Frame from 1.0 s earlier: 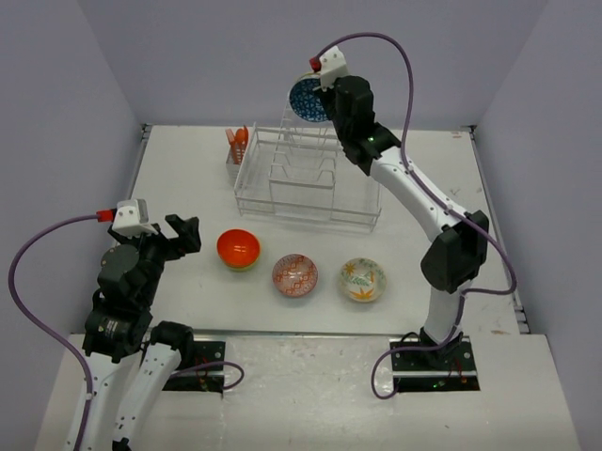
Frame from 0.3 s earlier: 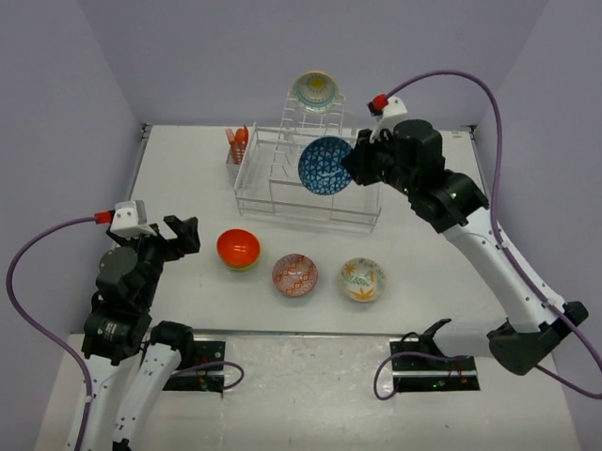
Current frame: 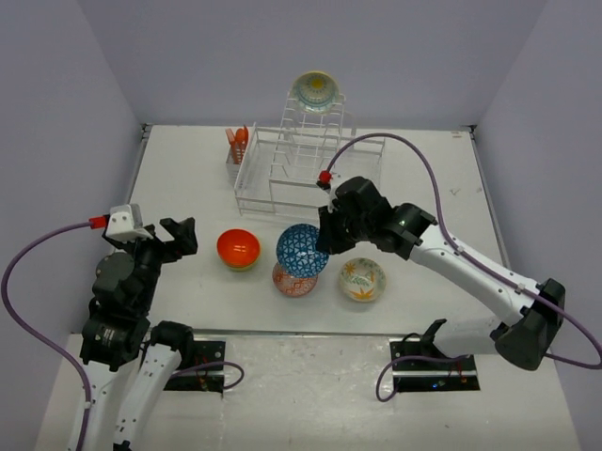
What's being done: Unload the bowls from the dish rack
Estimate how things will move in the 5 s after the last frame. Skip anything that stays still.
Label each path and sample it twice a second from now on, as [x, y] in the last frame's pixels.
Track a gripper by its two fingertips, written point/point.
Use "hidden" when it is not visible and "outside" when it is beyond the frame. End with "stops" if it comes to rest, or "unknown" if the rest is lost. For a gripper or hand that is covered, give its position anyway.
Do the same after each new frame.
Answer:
blue patterned bowl: [302, 250] [300, 271] [294, 271] stops
robot's right gripper: [318, 245]/[319, 245] [317, 270]/[318, 269] [311, 269]/[312, 268] [309, 269]/[313, 268] [307, 268]/[317, 264] [314, 263]/[316, 263] [314, 268]/[315, 268] [309, 227]/[312, 226] [324, 104]/[362, 85] [317, 101]/[343, 77] [329, 91]/[337, 83]

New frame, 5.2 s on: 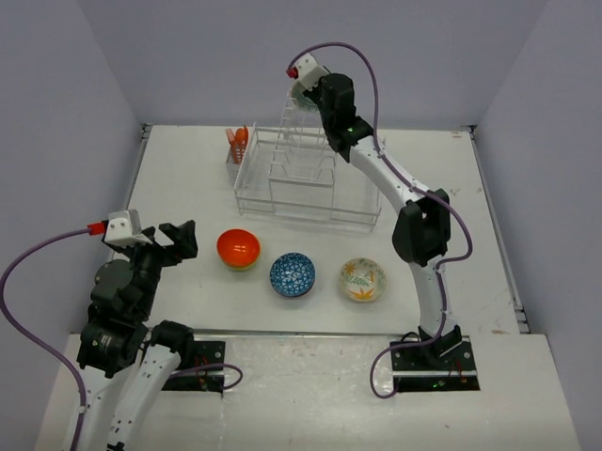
pale bowl with yellow sun pattern: [313, 91] [313, 87] [321, 70] [365, 100] [372, 243] [364, 274] stops
robot's left gripper: [155, 226]/[191, 220] [155, 226]/[192, 220] [155, 226]/[192, 220] [155, 226]/[192, 221] [152, 227]/[189, 221] [148, 229]/[185, 223] [147, 229]/[184, 224] [147, 229]/[184, 224] [139, 231]/[176, 219] [140, 232]/[178, 218] [144, 236]/[181, 224]
robot's right gripper: [331, 82]/[333, 79] [331, 82]/[332, 81] [342, 69]/[342, 68] [386, 97]/[387, 97] [394, 247]/[395, 247] [382, 280]/[382, 280] [378, 281]/[383, 282] [378, 268]/[394, 272] [413, 239]/[447, 245] [447, 238]/[485, 248] [438, 232]/[476, 241]

